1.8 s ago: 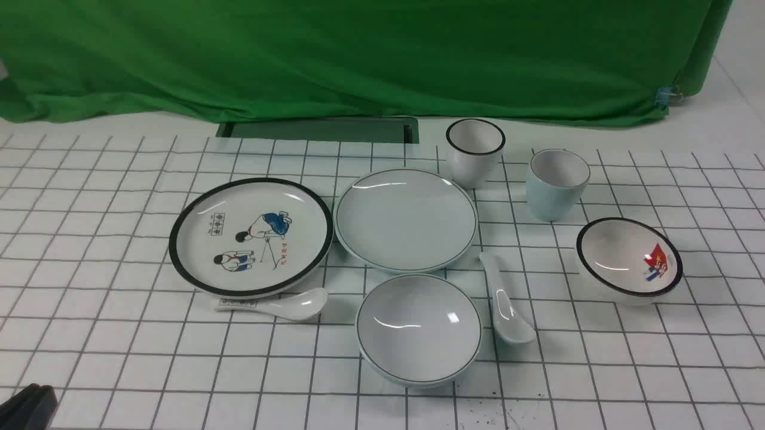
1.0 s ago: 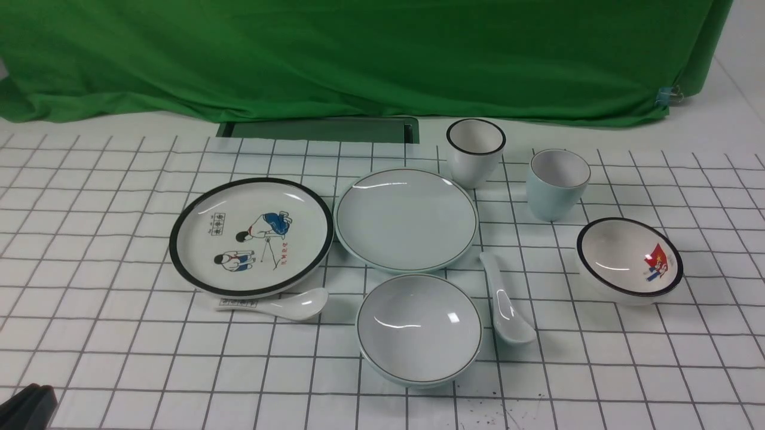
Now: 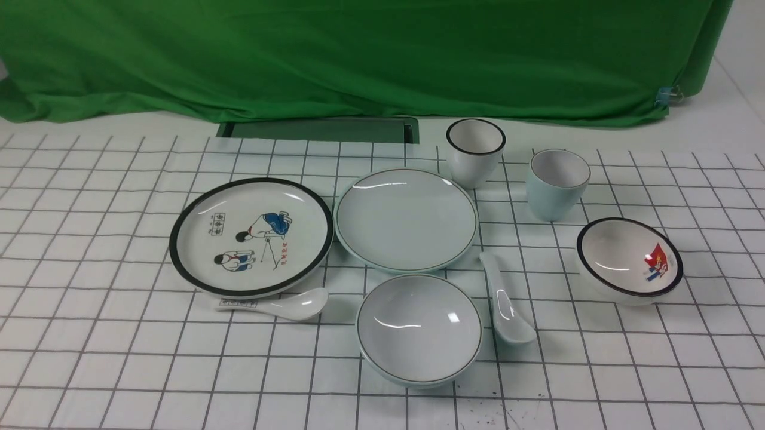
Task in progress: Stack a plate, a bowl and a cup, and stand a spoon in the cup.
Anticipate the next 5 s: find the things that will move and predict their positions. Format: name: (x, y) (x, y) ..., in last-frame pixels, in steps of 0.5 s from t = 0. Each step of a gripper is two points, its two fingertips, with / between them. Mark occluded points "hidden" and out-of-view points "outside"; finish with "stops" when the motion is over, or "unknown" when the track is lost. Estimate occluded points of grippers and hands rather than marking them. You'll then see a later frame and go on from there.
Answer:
pale blue bowl: (420, 331) (420, 331) (419, 331) (418, 331) (426, 304) (416, 224) (404, 210) stops
pale blue cup: (557, 184) (557, 184) (557, 184) (557, 184) (557, 184) (557, 184) (557, 184) (557, 184) (559, 177) (453, 190) (402, 203)
robot's left gripper: outside outside (195, 209)/(195, 209) (346, 278)/(382, 292) (384, 287)/(387, 288) (376, 149)/(377, 149) (355, 189)/(374, 193) (278, 27)/(305, 36) (72, 214)/(72, 214) (134, 287)/(134, 287) (135, 284)/(135, 284)
robot's right gripper: outside outside (727, 279)/(728, 278) (646, 296)/(648, 295) (646, 296)/(648, 294) (644, 293)/(647, 290) (602, 224)/(631, 210) (568, 160)/(602, 150) (570, 179)/(576, 177) (460, 149)/(466, 147) (421, 195)/(437, 187)

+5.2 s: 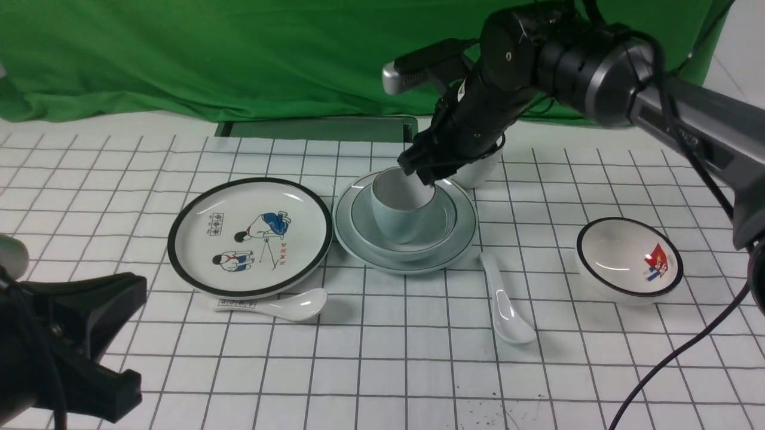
plain pale ceramic spoon: (507, 301) (505, 302) (503, 301) (518, 306) (513, 307) (534, 291) (397, 124) (390, 171) stops
robot's left gripper: (135, 284)/(135, 284) (130, 291)/(130, 291) (131, 287)/(131, 287) (131, 284)/(131, 284) (131, 281)/(131, 281) (131, 279)/(131, 279) (130, 259)/(130, 259) stops
robot's right gripper: (420, 186)/(444, 174) (493, 258)/(521, 246) (481, 286)/(499, 280) (500, 271)/(500, 270) (478, 290)/(503, 276) (495, 286)/(506, 278) (382, 91)/(396, 84) (373, 146)/(396, 133) (591, 110)/(592, 109) (661, 337)/(663, 335) outside

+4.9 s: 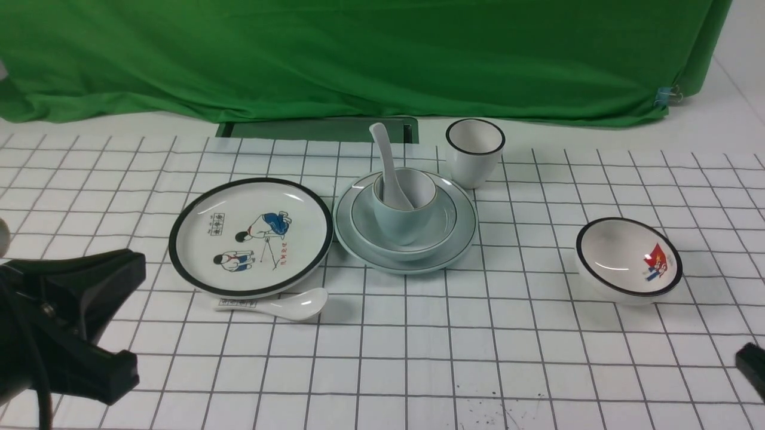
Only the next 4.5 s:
robot's left gripper: (130, 260)/(131, 260) (130, 260)/(131, 260) (130, 260)/(131, 260) (130, 260)/(131, 260) (35, 325)/(35, 325) (54, 402)/(54, 402) stops
robot's right gripper: (744, 355)/(746, 354) outside outside outside outside outside outside stops

